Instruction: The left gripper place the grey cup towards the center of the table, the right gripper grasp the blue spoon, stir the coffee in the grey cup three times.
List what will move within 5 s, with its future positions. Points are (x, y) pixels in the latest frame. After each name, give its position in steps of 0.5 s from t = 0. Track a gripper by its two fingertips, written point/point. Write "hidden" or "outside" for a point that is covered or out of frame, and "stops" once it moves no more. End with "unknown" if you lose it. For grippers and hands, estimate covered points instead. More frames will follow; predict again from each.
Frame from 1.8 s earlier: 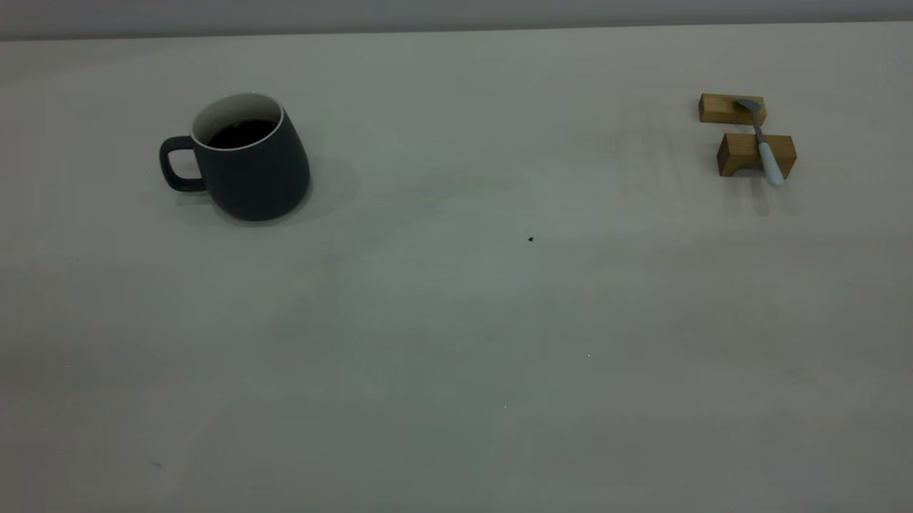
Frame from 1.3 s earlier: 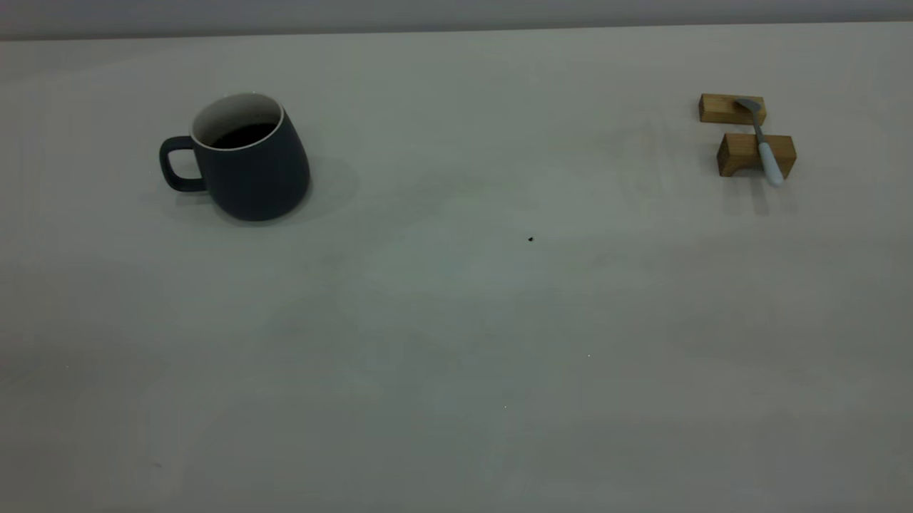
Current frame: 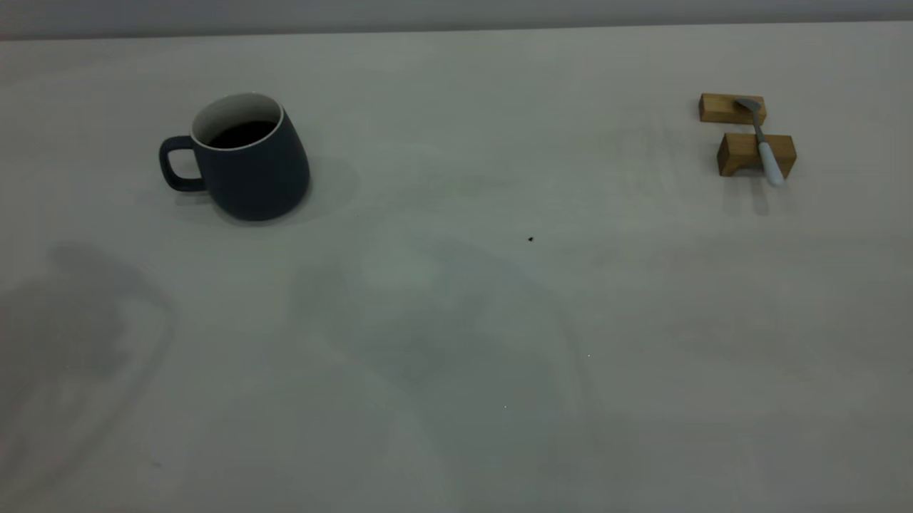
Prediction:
dark grey cup of coffee: (244, 157) (244, 157) (244, 157) (308, 156) (372, 156) (435, 155) (476, 152) (495, 151) stops
robot's left gripper: outside (101, 64)/(135, 102) (159, 120)/(172, 159) (195, 143)/(198, 162) (281, 150)/(281, 166) (386, 136)/(386, 152) (446, 130)/(446, 146) (441, 110)/(443, 163) outside outside outside

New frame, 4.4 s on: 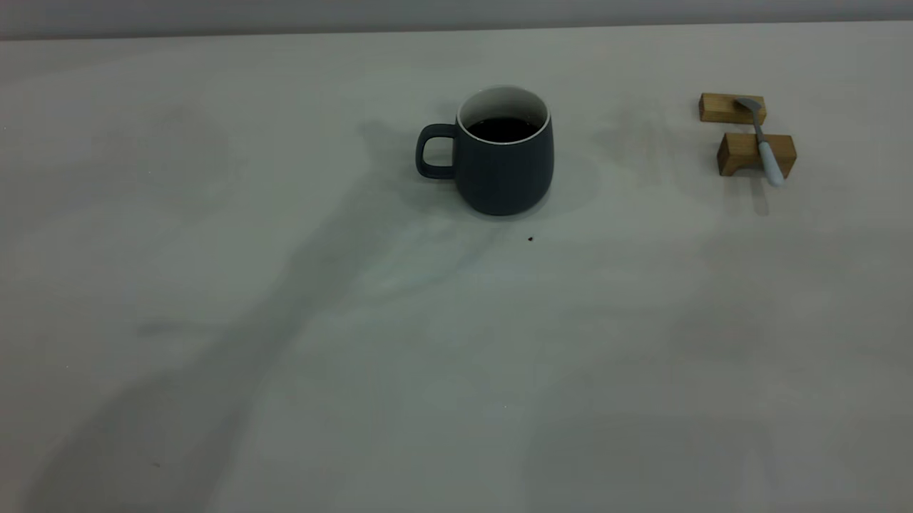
robot's right gripper: outside outside outside outside outside outside outside outside outside outside (871, 52)/outside

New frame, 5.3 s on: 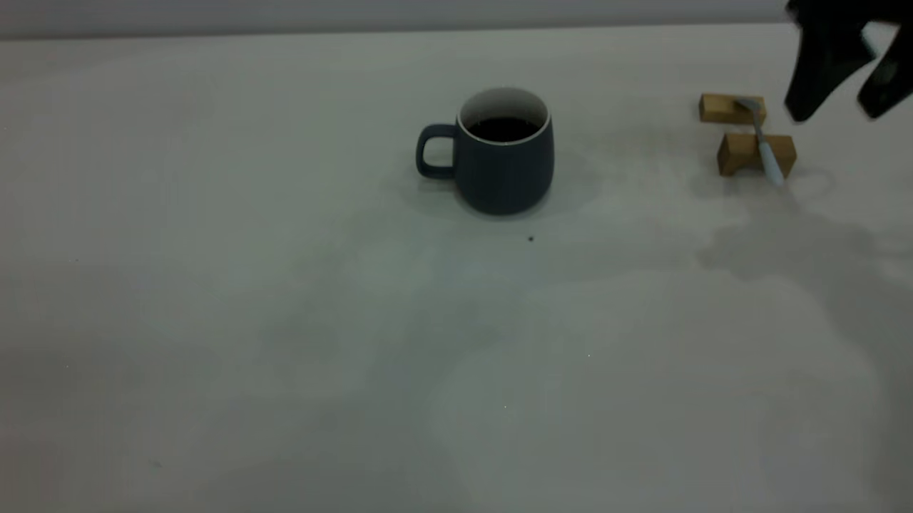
spoon with light blue handle: (762, 141) (762, 141) (762, 141) (768, 139) (778, 135) hidden hidden (454, 31) (464, 55) (476, 80) (484, 99)
robot's right gripper: (793, 112)/(863, 107) (748, 160)/(808, 155) (741, 170)/(797, 161) (751, 186)/(792, 180) (765, 89)/(778, 90) outside outside outside (443, 19)/(441, 29) (484, 42)/(482, 52) (451, 59)/(449, 67)

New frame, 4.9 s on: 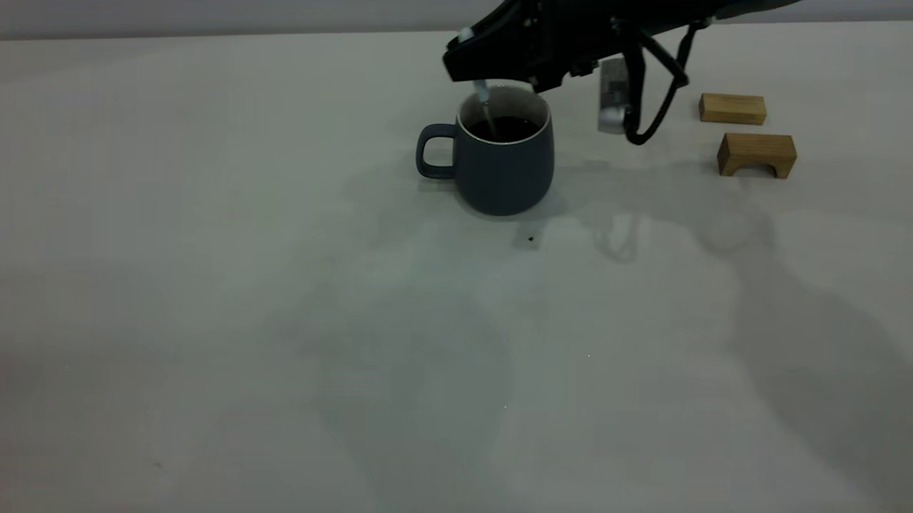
spoon with light blue handle: (485, 101) (480, 89) (494, 111) (491, 96) (497, 113) (481, 115) (489, 116) (485, 121) (475, 125) stops
robot's right gripper: (459, 57)/(457, 65) (455, 40)/(452, 50) (465, 67)/(462, 75) (464, 48)/(461, 58) (467, 79)/(465, 87) (436, 79)/(434, 89) (464, 69)/(462, 79) (461, 65)/(460, 114) outside/(457, 16) outside outside

